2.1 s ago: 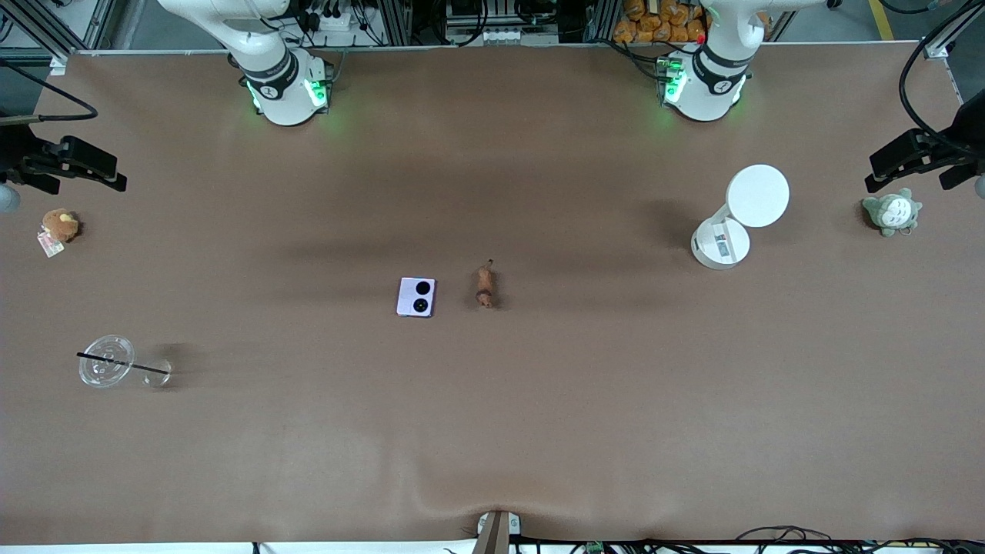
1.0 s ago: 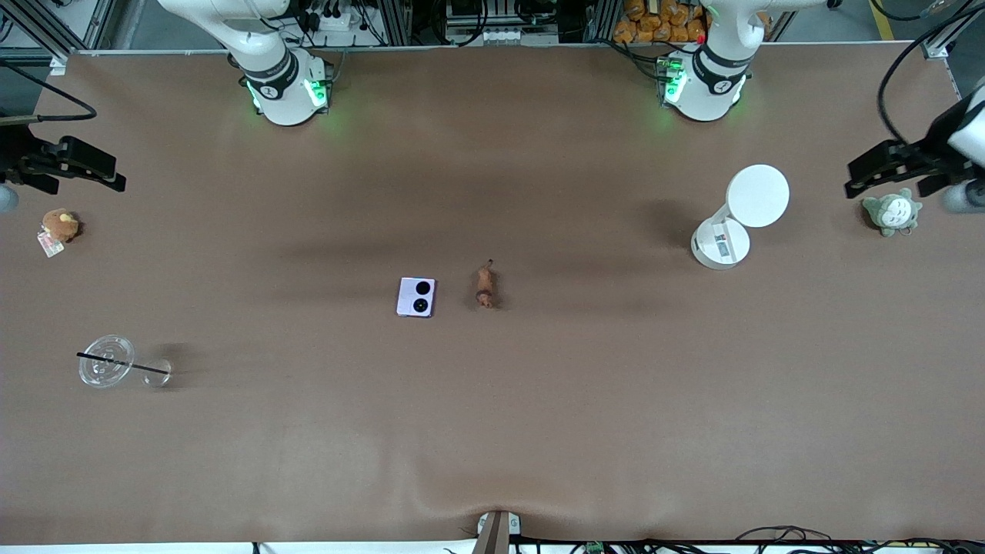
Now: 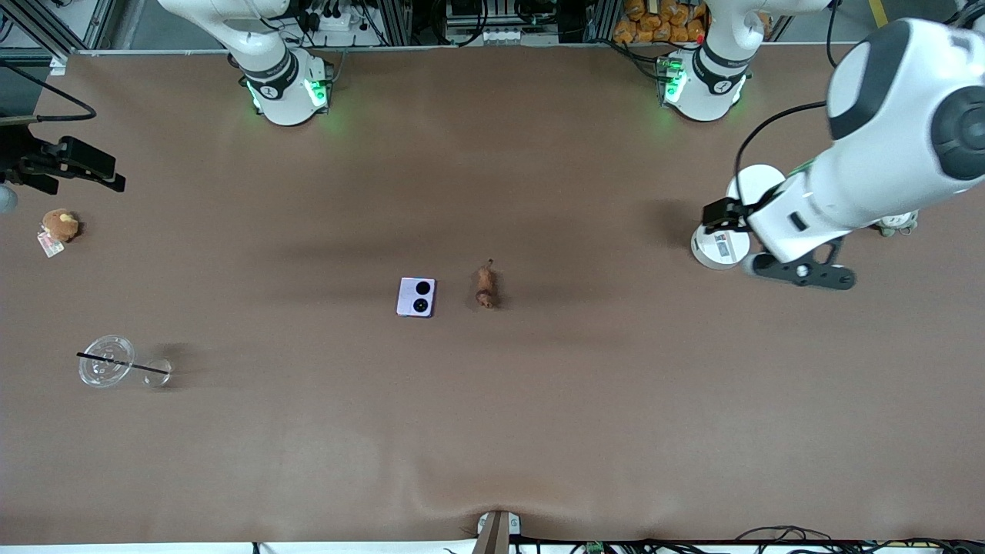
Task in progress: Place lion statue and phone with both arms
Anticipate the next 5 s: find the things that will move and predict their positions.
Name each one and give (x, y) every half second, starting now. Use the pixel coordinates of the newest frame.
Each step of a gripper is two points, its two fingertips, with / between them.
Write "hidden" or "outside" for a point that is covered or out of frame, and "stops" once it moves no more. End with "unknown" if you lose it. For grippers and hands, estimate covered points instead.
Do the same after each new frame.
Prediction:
robot's left gripper: (710, 231)/(766, 240) (625, 259)/(678, 265) (535, 269)/(584, 270) (488, 276)/(532, 276) (465, 278)/(506, 277) (470, 283)/(508, 284) (481, 285)/(495, 286) (503, 294)/(517, 294) (555, 275)/(570, 275) (595, 265)/(609, 266) (624, 255)/(638, 256)
robot's right gripper: (60, 188)/(121, 185) (60, 189)/(121, 186) (60, 189)/(121, 186) (60, 189)/(121, 186) (60, 189)/(121, 186) (60, 189)/(121, 186) (60, 189)/(121, 186) (67, 206)/(126, 203) (109, 248)/(158, 246) (193, 289)/(240, 283) (288, 305)/(335, 302)

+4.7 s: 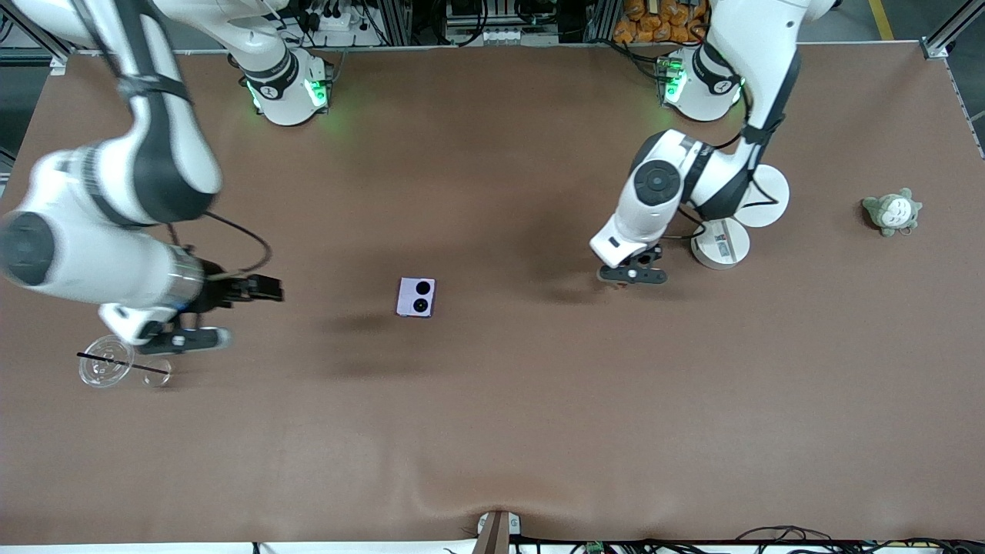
lavender flip phone: (416, 297) (416, 297) (416, 297) (416, 297) (416, 297) (416, 297) (416, 297) (416, 297) (414, 300) (346, 323) (246, 356)
robot's left gripper: (612, 264)/(627, 265) (629, 252)/(643, 254) (646, 253)/(661, 254) (636, 250)/(672, 254) (631, 269)/(677, 274) (675, 270)/(732, 270) (780, 252)/(848, 251) (870, 172)/(942, 164) (859, 151)/(926, 144) (880, 157)/(950, 156) (874, 161)/(944, 161)
robot's right gripper: (232, 301)/(279, 295) (318, 308)/(363, 307) (365, 316)/(407, 318) (389, 309)/(428, 311) (392, 301)/(431, 304) (397, 296)/(435, 301) (397, 293)/(435, 298) (401, 289)/(439, 295) (402, 291)/(435, 296) (360, 313)/(394, 322) (230, 342)/(268, 347)

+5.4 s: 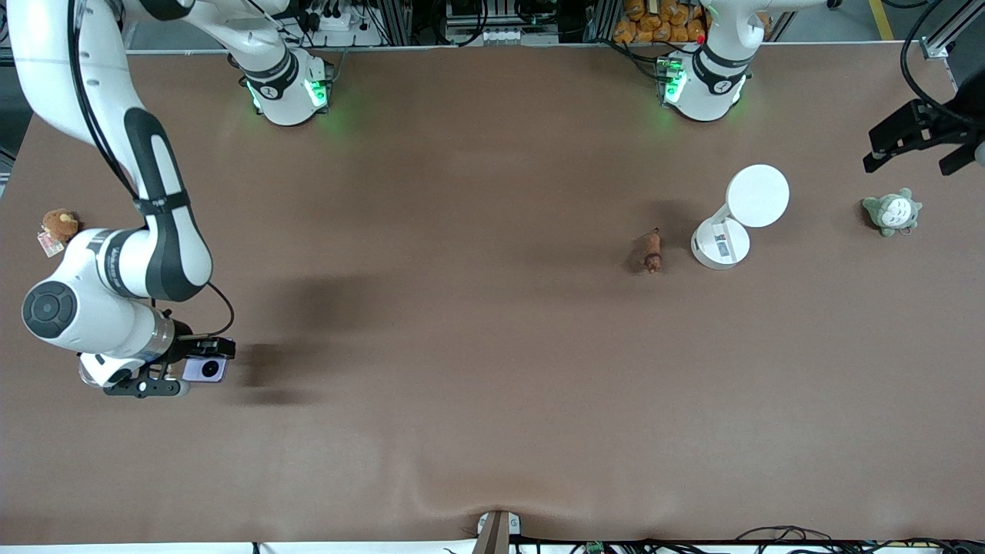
robot's right gripper: (192, 354)/(230, 354) (188, 361)/(225, 359) (187, 369)/(223, 368) (190, 372)/(227, 371) (184, 375)/(225, 375) (164, 364)/(208, 365) (137, 332)/(185, 332) (81, 276)/(139, 274) (54, 208)/(117, 206) (40, 192)/(104, 191) (36, 191)/(100, 191)

